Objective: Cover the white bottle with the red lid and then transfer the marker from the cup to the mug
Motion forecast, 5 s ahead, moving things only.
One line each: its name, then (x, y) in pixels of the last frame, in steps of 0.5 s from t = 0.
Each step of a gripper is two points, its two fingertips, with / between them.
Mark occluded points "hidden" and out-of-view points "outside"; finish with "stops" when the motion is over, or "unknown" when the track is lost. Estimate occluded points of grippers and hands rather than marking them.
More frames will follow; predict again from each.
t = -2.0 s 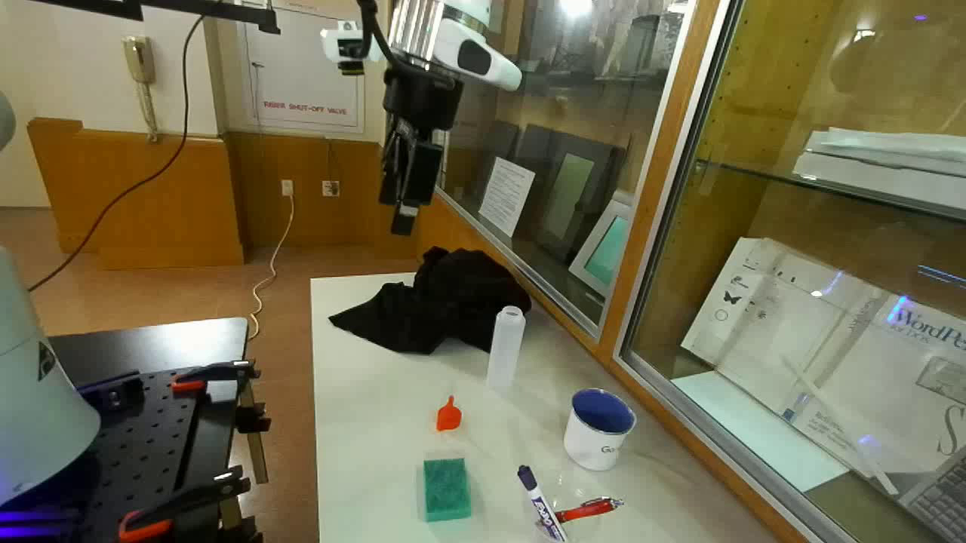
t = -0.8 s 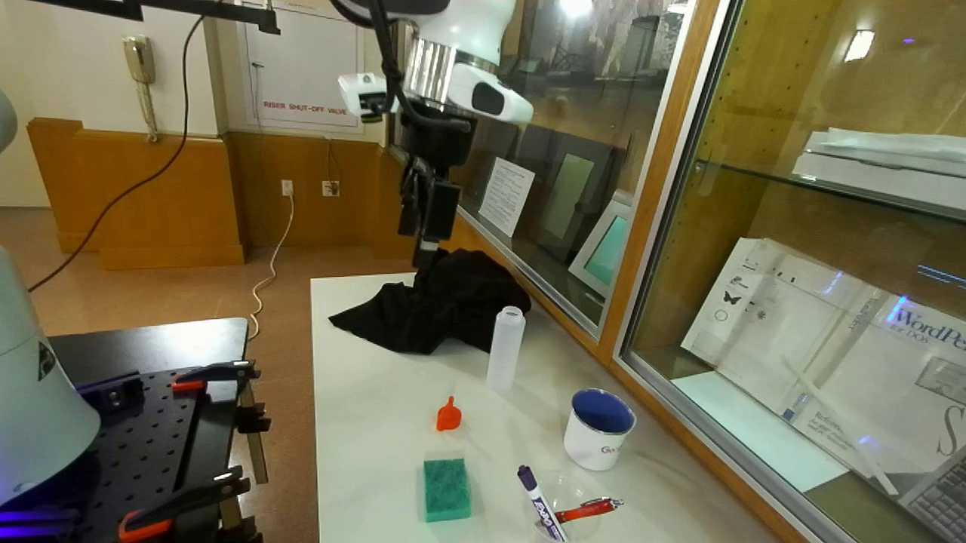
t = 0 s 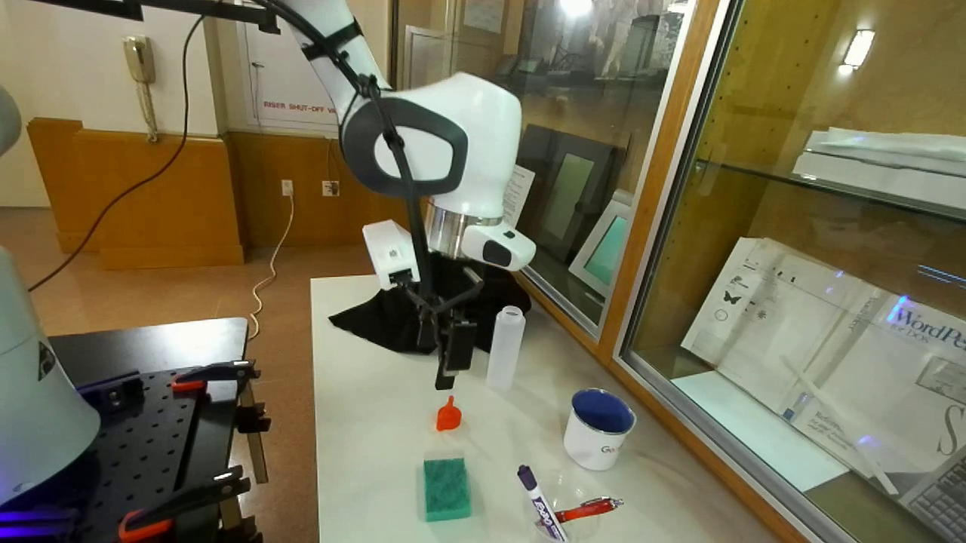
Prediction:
red lid: (448, 416) (448, 416) (448, 416) (448, 416) (449, 417) (451, 417) (447, 396) (454, 335) (492, 299) (512, 300) (507, 305)
gripper: (446, 385)/(427, 346) (447, 394)/(430, 353) (454, 394)/(436, 355) (460, 413)/(440, 374) (461, 419)/(449, 397) (462, 411)/(460, 407) (456, 393)/(454, 389) (465, 329)/(464, 325) (502, 289)/(499, 286) (521, 294)/(519, 291) (516, 300)/(514, 296)

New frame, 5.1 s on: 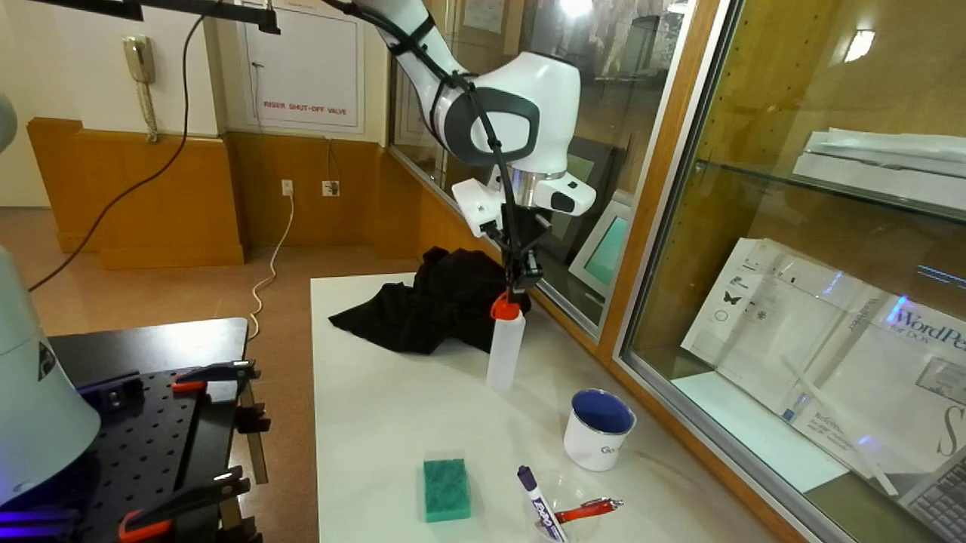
gripper: (515, 301)/(513, 297) (519, 297)/(517, 294) (517, 297)/(515, 294) (524, 301)/(523, 298) (527, 299)/(525, 296) (520, 297)/(518, 295) (521, 300)/(517, 294) (527, 302)/(512, 282) (531, 272)/(512, 249) (514, 266)/(505, 241) (520, 331)/(532, 292)

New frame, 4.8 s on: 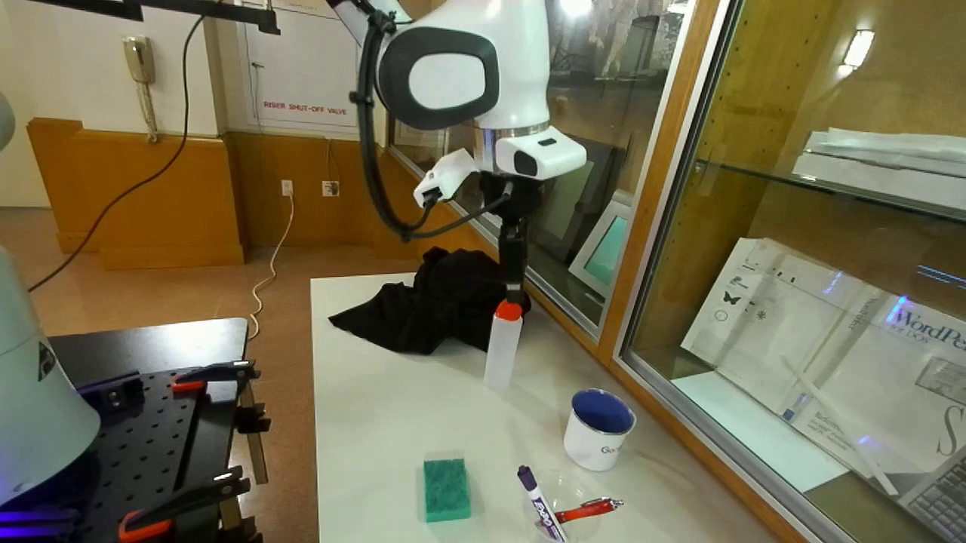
purple and white marker: (542, 505) (542, 505) (542, 505) (542, 505) (542, 505) (542, 505) (552, 501) (579, 456) (604, 380) (597, 344) (595, 378)
gripper: (518, 298)/(520, 265) (510, 378)/(539, 332) (500, 438)/(545, 392) (523, 482)/(564, 431) (528, 496)/(565, 446) (529, 491)/(551, 460) (534, 483)/(541, 473) (552, 450)/(559, 440) (589, 344)/(593, 334) (572, 329)/(577, 320) (573, 364)/(578, 354)

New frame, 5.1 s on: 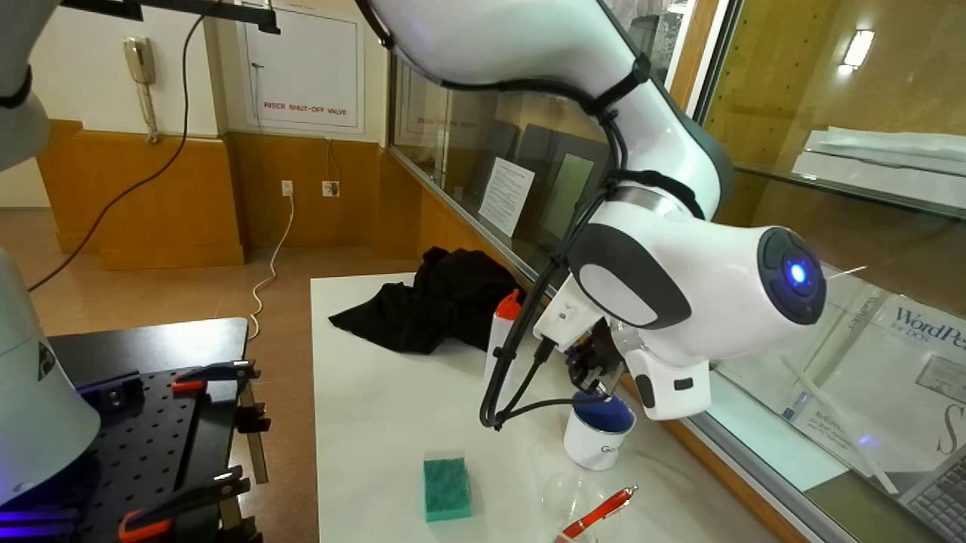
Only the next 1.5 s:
purple and white marker: (595, 382) (597, 406) (612, 418) (614, 421)
gripper: (573, 367)/(578, 358) (572, 386)/(577, 377) (566, 397)/(585, 370) (563, 366)/(582, 324)

